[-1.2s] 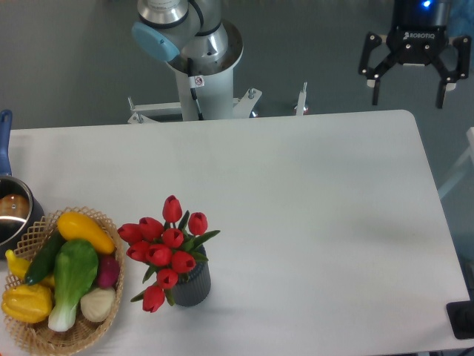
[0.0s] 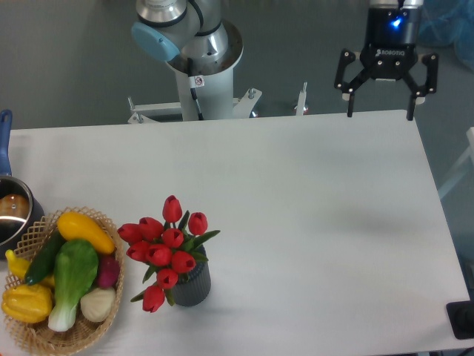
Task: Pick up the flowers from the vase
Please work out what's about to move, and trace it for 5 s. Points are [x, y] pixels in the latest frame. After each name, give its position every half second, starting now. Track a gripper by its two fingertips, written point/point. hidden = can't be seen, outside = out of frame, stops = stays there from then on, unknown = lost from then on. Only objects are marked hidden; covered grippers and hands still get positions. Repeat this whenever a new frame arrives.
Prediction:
gripper: [407, 118]/[352, 115] [369, 145]/[318, 136] [328, 181]/[283, 164] [298, 198]/[258, 176] [262, 218]/[226, 191] [252, 223]/[215, 194] [236, 235]/[201, 204] [218, 250]/[183, 217] [203, 259]/[169, 224] [194, 262]/[160, 227] [186, 263]/[152, 227]

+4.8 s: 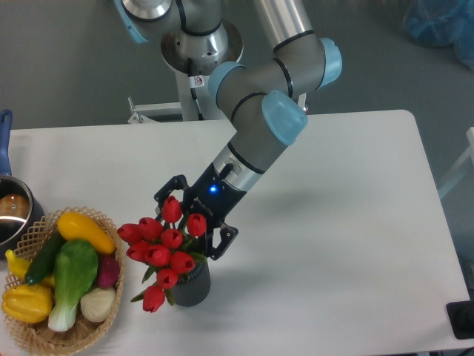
red tulip bouquet: [167, 251] [161, 250] [153, 251] [150, 250] [160, 246] [170, 242] [176, 219] [170, 205] [160, 189] [186, 176] [229, 166]
gripper: [192, 263]/[158, 228] [185, 263]/[152, 227] [173, 258]/[158, 241] [174, 259]/[161, 245] [182, 258]/[170, 246] [192, 249]/[179, 236] [197, 230]/[183, 217] [189, 221]/[174, 208] [174, 207]/[159, 193] [179, 197]/[163, 182] [199, 181]/[181, 166]

